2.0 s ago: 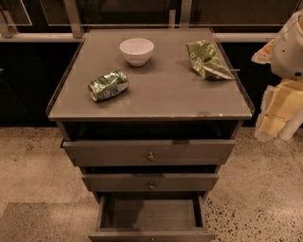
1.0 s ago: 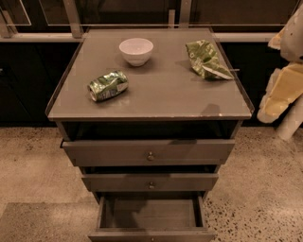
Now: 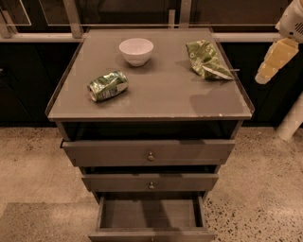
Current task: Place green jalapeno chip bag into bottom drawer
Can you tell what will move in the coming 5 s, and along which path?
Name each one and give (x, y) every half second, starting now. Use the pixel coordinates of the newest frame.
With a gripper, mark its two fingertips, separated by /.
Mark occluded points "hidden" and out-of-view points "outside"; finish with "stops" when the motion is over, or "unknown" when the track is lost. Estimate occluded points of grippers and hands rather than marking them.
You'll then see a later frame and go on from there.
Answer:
green jalapeno chip bag: (207, 61) (207, 61) (207, 61) (207, 61) (207, 61) (207, 61) (207, 61) (202, 63) (200, 64) (200, 63) (206, 65)
robot gripper: (260, 82)/(260, 73) (247, 84)/(247, 74) (233, 86)/(234, 74) (219, 88)/(220, 73) (202, 90)/(205, 71) (202, 90)/(204, 71) (203, 88)/(205, 72) (205, 81)/(206, 73) (207, 77)/(207, 74) (208, 74)/(207, 72) (215, 77)/(215, 74)

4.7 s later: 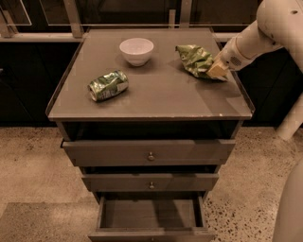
green jalapeno chip bag: (200, 62) (209, 67) (218, 82) (224, 100) (226, 116) (228, 132) (228, 162) (228, 190) (227, 199) (226, 199) (219, 202)
robot gripper: (208, 74)/(207, 72) (219, 78)/(219, 75) (229, 94)/(228, 91) (236, 115)/(236, 111) (241, 132)/(240, 128) (245, 150)/(244, 145) (244, 173)/(243, 169) (241, 194)/(240, 190) (240, 203)/(239, 199) (238, 204)/(238, 200) (231, 207)/(230, 204)

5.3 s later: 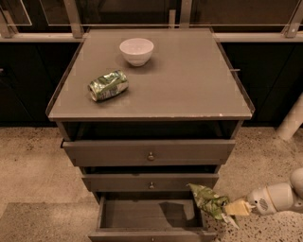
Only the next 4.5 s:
green jalapeno chip bag: (212, 204) (210, 205) (210, 206) (204, 208) (196, 211) (189, 213) (185, 216) (183, 217) stops
robot gripper: (224, 210)/(223, 207) (222, 211)/(221, 208) (221, 211)/(221, 208) (213, 213)/(212, 211) (205, 216)/(204, 213) (197, 217)/(197, 214) (192, 218)/(191, 216) (189, 219)/(189, 217) stops

